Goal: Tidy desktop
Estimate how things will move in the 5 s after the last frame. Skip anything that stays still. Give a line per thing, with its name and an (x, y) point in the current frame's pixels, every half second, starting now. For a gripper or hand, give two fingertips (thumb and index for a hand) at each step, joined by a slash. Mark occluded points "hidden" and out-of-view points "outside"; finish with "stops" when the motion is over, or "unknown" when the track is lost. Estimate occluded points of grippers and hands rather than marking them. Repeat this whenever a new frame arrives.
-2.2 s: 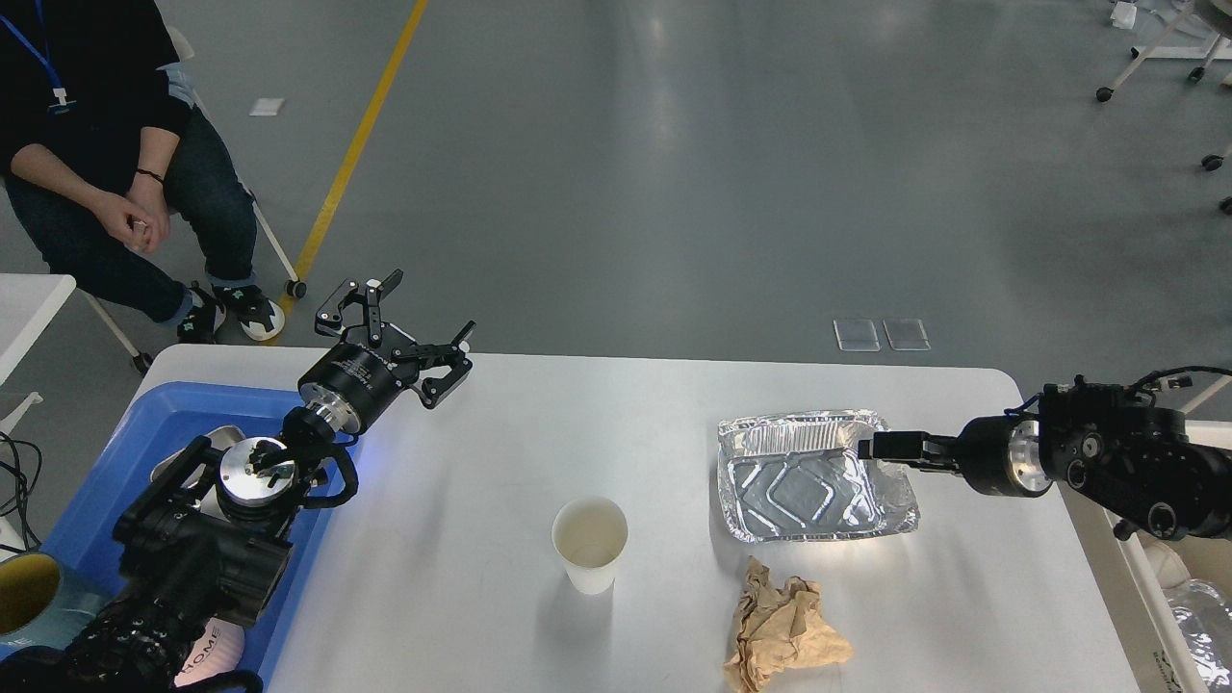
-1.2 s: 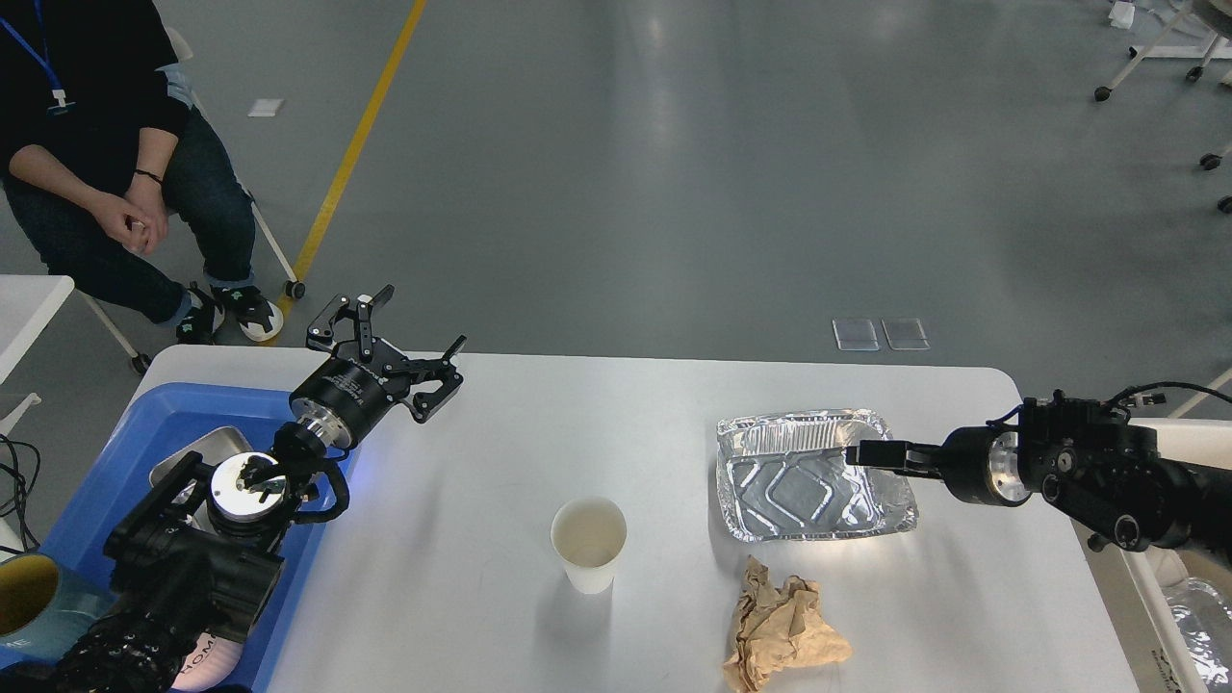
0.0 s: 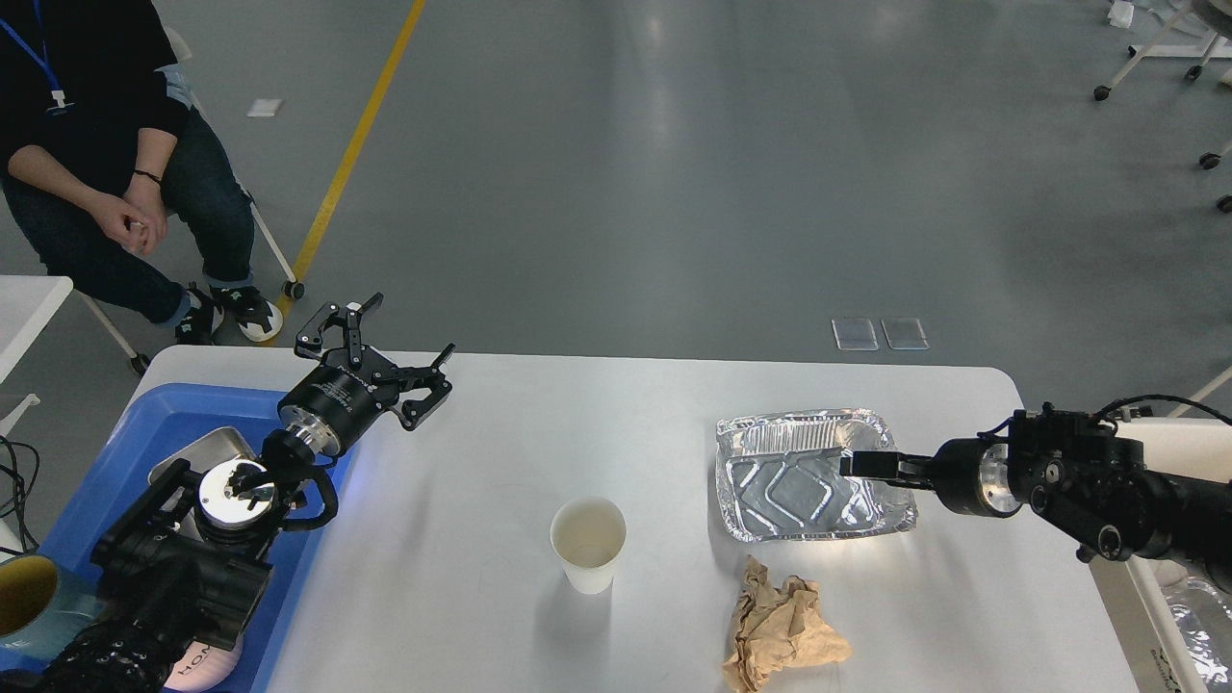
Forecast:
aluminium foil tray: (814, 475) (801, 475) (771, 479) (770, 497) (776, 480) (798, 455) (844, 417) (850, 385) (832, 357) (754, 370) (736, 369)
crumpled brown paper: (783, 629) (783, 629) (783, 629) (785, 639) (789, 649) stops
robot's left gripper: (391, 299)/(455, 345) (389, 299)/(453, 345) (389, 298)/(452, 345) (387, 299)/(451, 345) (380, 298)/(444, 345) (385, 286)/(449, 334) (354, 262)/(421, 312) (331, 267)/(390, 328) (323, 252)/(371, 319) (348, 301)/(362, 374) (350, 297)/(359, 370)
robot's right gripper: (839, 465)/(895, 475) (829, 472)/(861, 477) (832, 501)/(839, 502) (830, 521)/(830, 521) (830, 516)/(830, 516) (880, 463)/(880, 463) (926, 435)/(926, 435) (916, 422)/(916, 422) (908, 371)/(908, 371) (827, 382)/(827, 382) (809, 382)/(809, 382)

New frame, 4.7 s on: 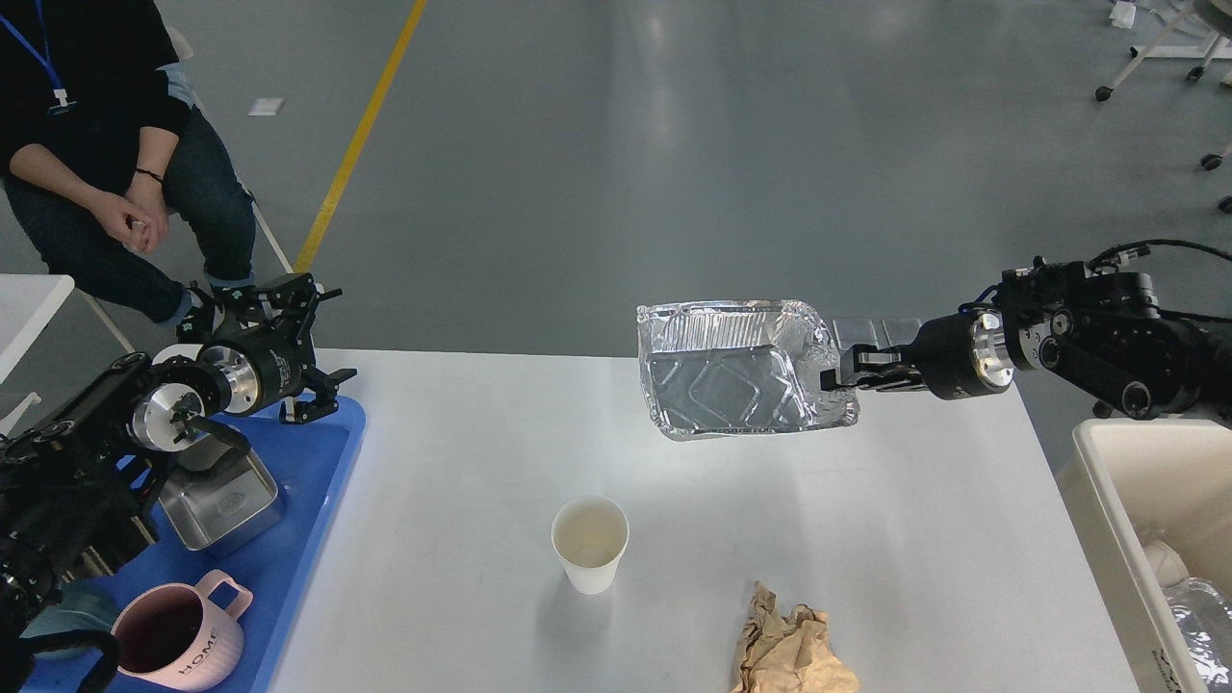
aluminium foil tray: (743, 370) (730, 368) (714, 364) (710, 358) (712, 351) (711, 347) (710, 346) (712, 346) (714, 344) (710, 335) (713, 333)
robot's left gripper: (338, 297)/(351, 370) (380, 320)/(371, 392) (239, 339)/(179, 389) (6, 368)/outside (88, 288)/(26, 330) (144, 199)/(88, 239) (233, 249)/(181, 276) (240, 479)/(175, 496) (123, 479)/(45, 492) (236, 414)/(164, 438) (424, 460)/(356, 474)
robot's right gripper: (816, 382)/(816, 382) (804, 380)/(804, 380) (783, 374)/(783, 374) (782, 366)/(782, 366) (785, 360)/(785, 360) (782, 359)/(782, 359) (784, 357)/(784, 357) (783, 357)/(783, 357) (787, 353)/(787, 353) (782, 345)/(782, 345) (788, 343)/(788, 343)

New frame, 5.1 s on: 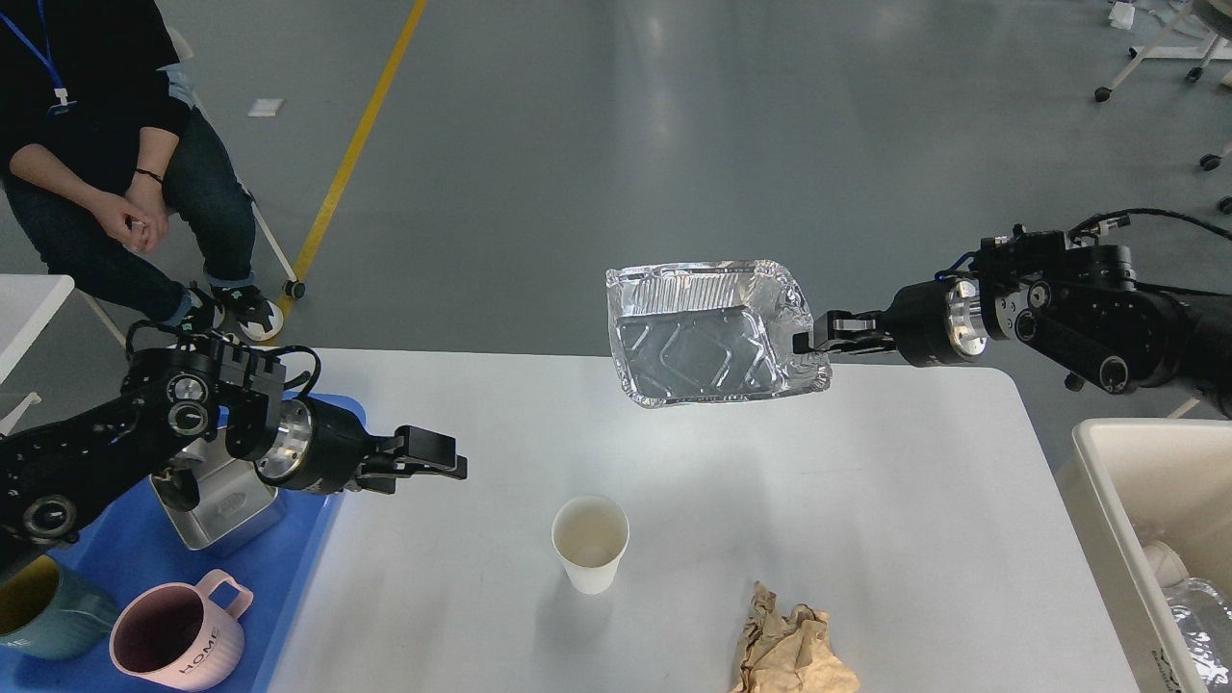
aluminium foil tray: (714, 333) (722, 335) (724, 335) (725, 335) (726, 337) (724, 337) (712, 350) (672, 367) (664, 371) (666, 372) (676, 366)
white paper cup: (589, 543) (589, 543) (586, 544) (582, 546) (560, 537) (456, 500) (393, 226) (541, 181) (671, 279) (673, 338) (689, 345)
robot's left gripper: (445, 463)/(378, 476) (549, 483)/(481, 487) (568, 523)/(499, 525) (564, 542)/(527, 542) (531, 531)/(531, 531) (438, 499)/(438, 499) (343, 238)/(343, 238) (527, 171)/(527, 171) (653, 278)/(653, 278) (640, 338)/(640, 338) (684, 323)/(611, 322)
robot's right gripper: (788, 344)/(788, 344) (795, 347)/(795, 347) (794, 347)/(794, 347) (798, 346)/(798, 346) (797, 349)/(797, 349) (797, 349)/(797, 349) (786, 358)/(786, 358) (744, 373)/(744, 373) (738, 376)/(738, 376) (739, 370)/(739, 370) (751, 366)/(751, 366)

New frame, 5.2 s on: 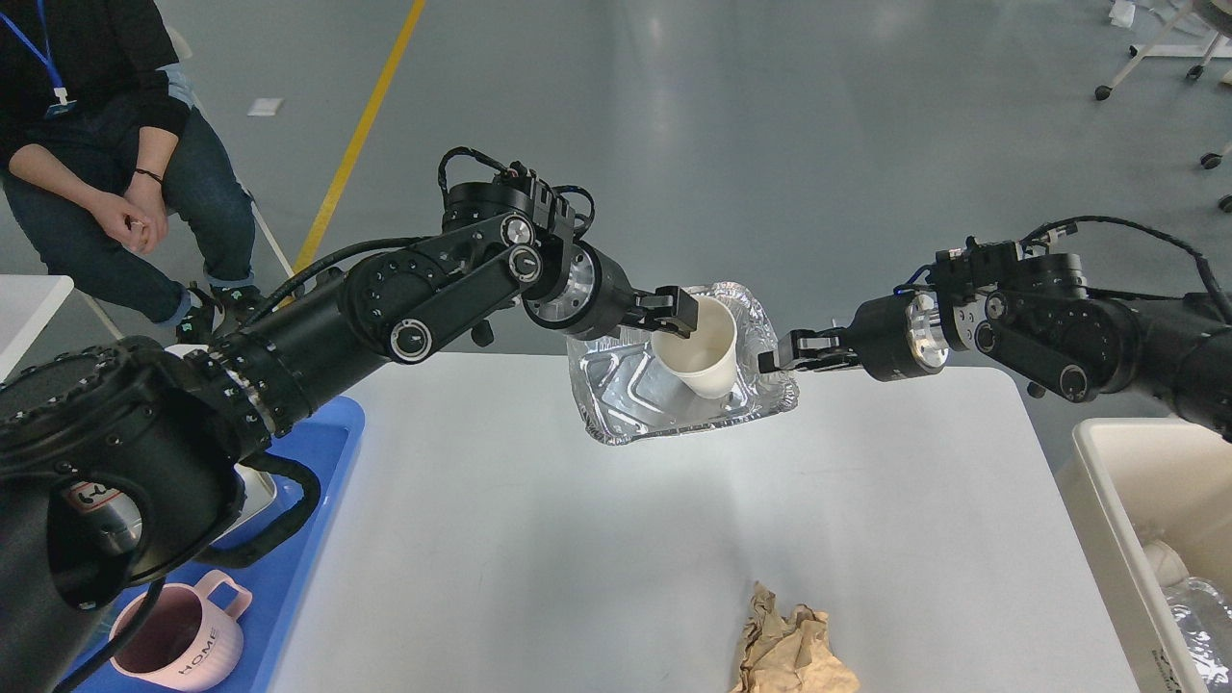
aluminium foil tray: (680, 364) (695, 361) (707, 353) (726, 339) (752, 327) (766, 307) (800, 285) (796, 285) (771, 336) (745, 372) (738, 379)
white paper cup: (697, 345) (739, 346) (767, 345) (787, 336) (809, 326) (823, 309) (859, 287) (854, 289) (828, 336) (798, 370) (789, 377)
robot's left gripper: (688, 322)/(613, 324) (711, 260)/(635, 280) (671, 190)/(598, 225) (512, 176)/(472, 218) (328, 302)/(289, 340) (46, 313)/outside outside (310, 368)/(249, 393) (589, 435)/(524, 436) (698, 528)/(628, 513) (741, 556)/(668, 543)
robot's right gripper: (754, 365)/(754, 365) (770, 364)/(770, 364) (780, 355)/(780, 355) (809, 340)/(809, 340) (825, 337)/(825, 337) (850, 310)/(850, 310) (879, 290)/(879, 290) (868, 297)/(868, 297) (843, 358)/(843, 358) (810, 379)/(810, 379) (809, 388)/(809, 388)

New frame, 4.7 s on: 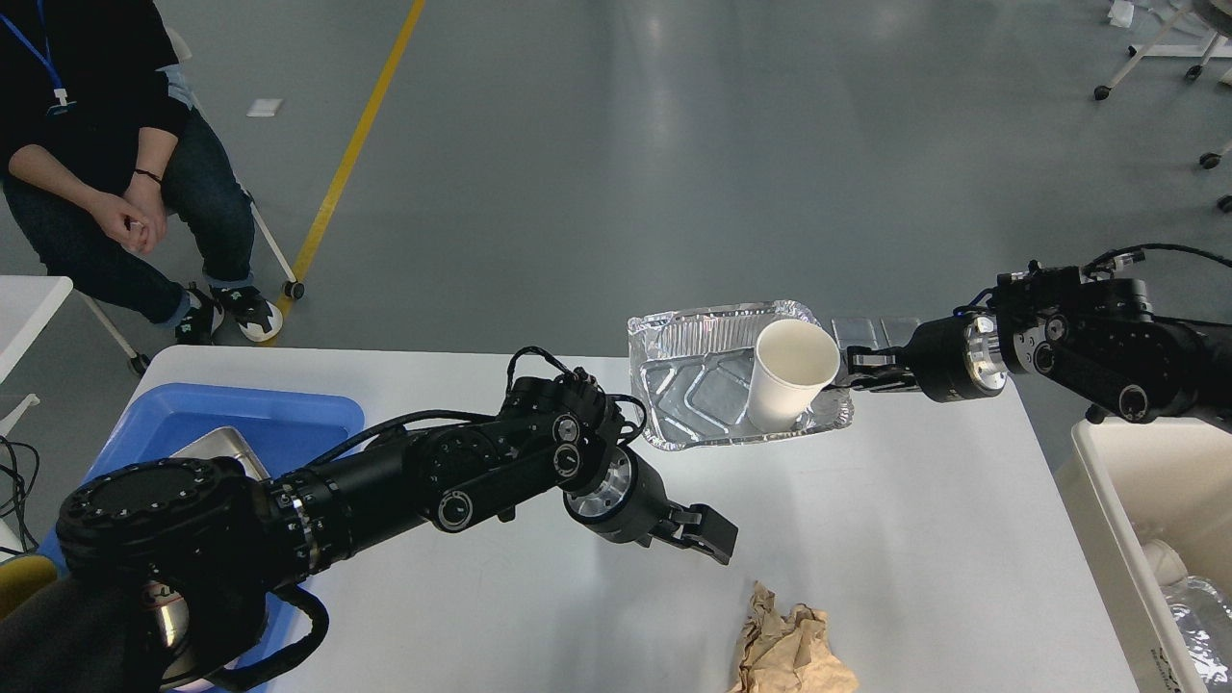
aluminium foil tray: (739, 375) (737, 381) (737, 378) (739, 374) (742, 370) (748, 368) (749, 368) (753, 368) (758, 366) (764, 360) (769, 353)
white paper cup: (791, 373) (787, 379) (789, 376) (791, 374) (794, 372) (800, 370) (801, 370) (807, 368) (814, 368) (819, 361) (823, 354)
hand on the left: (150, 221)/(144, 243) (152, 221)/(146, 243) (158, 211)/(155, 232) (191, 184)/(192, 207) (241, 162)/(242, 188) (270, 153)/(269, 176) (260, 103)/(264, 126) outside outside outside (493, 0)/(485, 12)
hand on the right: (135, 223)/(142, 250) (137, 223)/(144, 250) (142, 212)/(150, 239) (175, 187)/(186, 213) (224, 170)/(234, 195) (251, 158)/(270, 182) (326, 47)/(350, 59) (439, 71)/(456, 86) (535, 75)/(550, 92) (602, 113)/(618, 133) (670, 153)/(685, 176)
robot's left gripper: (724, 548)/(653, 533) (744, 560)/(671, 547) (764, 582)/(691, 567) (737, 610)/(665, 590) (715, 631)/(657, 612) (701, 595)/(692, 593) (679, 536)/(679, 536) (676, 579)/(644, 576) (723, 572)/(654, 570) (657, 540)/(587, 544) (495, 394)/(449, 427)
robot's right gripper: (810, 381)/(810, 381) (808, 387)/(808, 387) (808, 386)/(808, 386) (810, 381)/(810, 381) (813, 378)/(813, 378) (818, 377)/(818, 377) (820, 377)/(820, 377) (824, 376)/(824, 376) (832, 375)/(832, 375) (841, 373)/(841, 373) (840, 365)/(840, 365)

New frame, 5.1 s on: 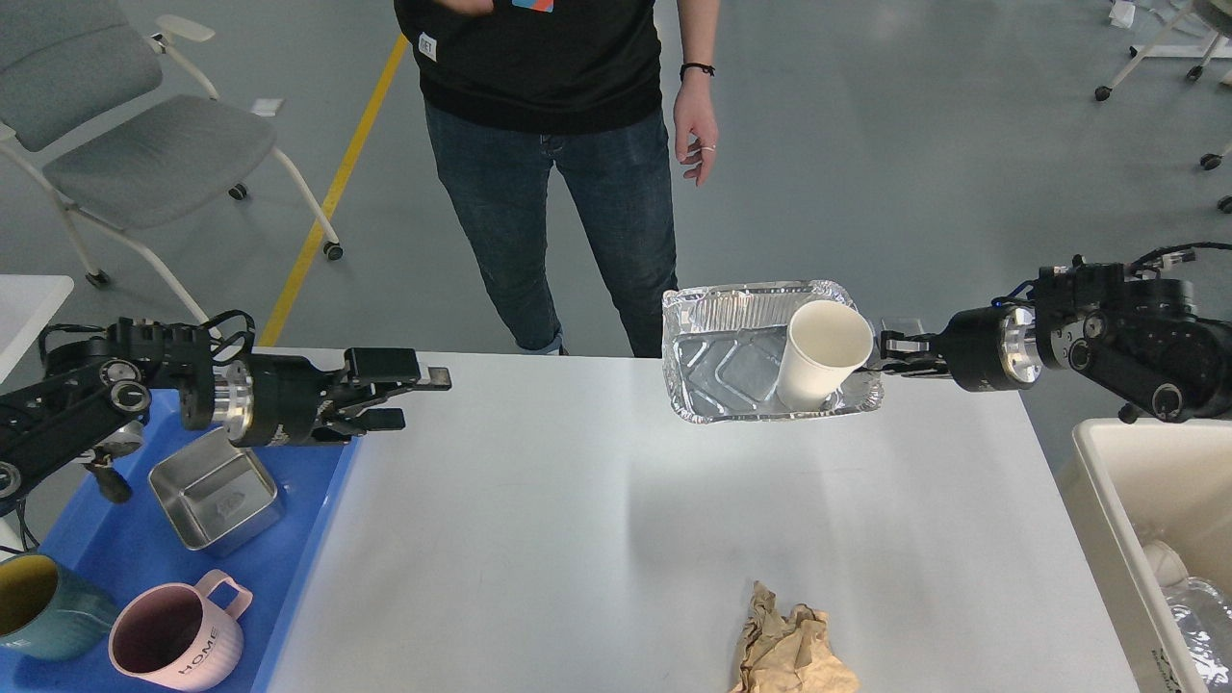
aluminium foil tray: (770, 352) (774, 346) (774, 341) (772, 338) (770, 336) (770, 336) (768, 347) (753, 373) (749, 381) stops
white paper cup: (824, 352) (826, 348) (826, 345) (825, 341) (824, 340) (825, 338) (821, 350) (804, 375) (801, 382) stops
crumpled brown paper: (791, 654) (701, 607) (580, 544) (581, 545) (581, 545) (581, 545) (581, 545) (581, 545) (583, 551) (577, 554) (550, 499)
hand on the left: (493, 0)/(485, 12) (621, 294)/(639, 354) (599, 482)/(626, 536) (540, 307)/(539, 359) (464, 142)/(463, 174) (415, 35)/(416, 55) (456, 25)/(465, 31) outside outside outside outside
hand on the right: (681, 160)/(697, 183) (750, 186)/(764, 207) (825, 208)/(834, 229) (752, 168)/(766, 187) (651, 93)/(662, 112) (597, 25)/(604, 42) outside outside outside outside outside
robot's left gripper: (461, 380)/(418, 416) (273, 338)/(229, 386) (205, 353)/(147, 390) (63, 444)/outside (150, 405)/(95, 434) (219, 428)/(155, 451) (473, 438)/(415, 454) (587, 493)/(526, 505) (640, 525)/(576, 532) (591, 548)/(580, 548) (554, 519)/(554, 519)
robot's right gripper: (841, 363)/(841, 363) (844, 357)/(844, 357) (844, 354)/(844, 354) (841, 349)/(841, 349) (843, 347)/(843, 347) (841, 347)/(841, 347) (840, 354)/(840, 354) (821, 388)/(821, 388) stops

